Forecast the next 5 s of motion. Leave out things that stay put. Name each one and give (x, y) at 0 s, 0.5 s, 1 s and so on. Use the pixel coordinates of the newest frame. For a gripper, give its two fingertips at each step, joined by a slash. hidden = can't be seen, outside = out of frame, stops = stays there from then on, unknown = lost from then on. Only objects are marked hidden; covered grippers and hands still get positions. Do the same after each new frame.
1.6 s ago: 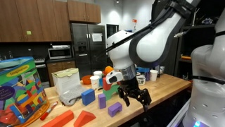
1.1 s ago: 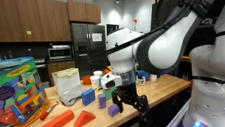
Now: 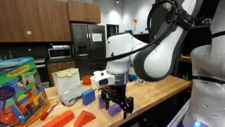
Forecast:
purple arch block: (115, 109) (115, 109) (115, 109) (115, 109) (114, 109) (114, 109) (114, 109) (113, 108) (114, 102) (115, 93) (116, 85)
gripper: (108, 109)/(124, 117) (107, 103)/(121, 111) (109, 101)/(121, 109) (111, 101)/(122, 110) (111, 103)/(121, 110) (113, 106)/(118, 110) (113, 106)/(118, 110) (112, 106)/(117, 109) (111, 100)/(116, 104) (113, 94)/(117, 97) (115, 83)/(119, 86)

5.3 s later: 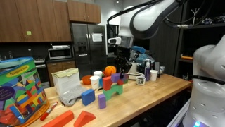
purple arch block: (119, 77) (121, 72) (122, 73) (121, 74) (120, 74) (119, 74) (118, 72) (118, 71) (118, 70) stops
gripper: (118, 75)/(121, 78) (121, 71)/(124, 74) (122, 71)/(125, 74) (121, 72)/(125, 75) (120, 73)/(123, 76) (119, 72)/(122, 75) (118, 71)/(121, 74) (117, 69)/(120, 72) (119, 68)/(123, 70) stops

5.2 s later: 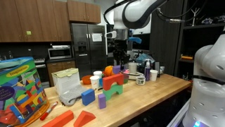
purple arch block: (118, 69) (116, 70) (115, 70) (115, 71) (115, 71) (114, 72) (113, 72) (114, 73) stops
gripper: (118, 68)/(122, 70) (116, 68)/(120, 70) (115, 69)/(118, 71) (114, 69)/(117, 70) (115, 70)/(118, 71) (114, 70)/(117, 72) (113, 71)/(116, 72) (114, 72)/(117, 74) (113, 71)/(118, 74) stops

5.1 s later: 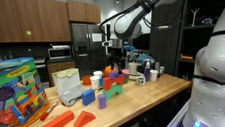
purple arch block: (115, 74) (115, 74) (114, 74) (111, 70) (112, 69) (117, 71) (117, 70) (115, 69) (112, 69) (110, 69) (109, 68)
gripper: (113, 70)/(120, 74) (114, 73)/(120, 76) (115, 74)/(118, 76) (112, 70)/(116, 73) (113, 69)/(116, 71) (118, 71)/(122, 73) (117, 70)/(122, 72) (115, 69)/(119, 71) (113, 69)/(117, 71) (110, 69)/(114, 71) (110, 68)/(113, 70)

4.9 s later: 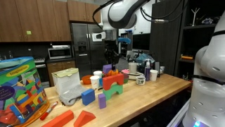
purple arch block: (109, 68) (110, 68) (111, 67) (113, 68) (114, 70) (114, 71) (114, 72) (114, 72) (113, 73) stops
gripper: (110, 68)/(113, 70) (111, 68)/(114, 70) (113, 67)/(116, 68) (115, 68)/(118, 69) (115, 70)/(118, 71) (115, 71)/(118, 72) (115, 72)/(118, 73) (115, 73)/(118, 74) (114, 73)/(117, 74) stops

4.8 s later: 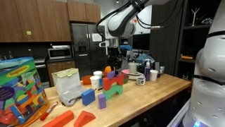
gripper: (113, 73)/(117, 75) (111, 71)/(118, 74) (109, 70)/(117, 73) (107, 74)/(117, 78) (107, 81)/(118, 87) (109, 87)/(121, 93) (109, 90)/(121, 98) (108, 95)/(120, 104) (107, 101)/(120, 111) (107, 101)/(120, 112) (104, 104)/(117, 114)

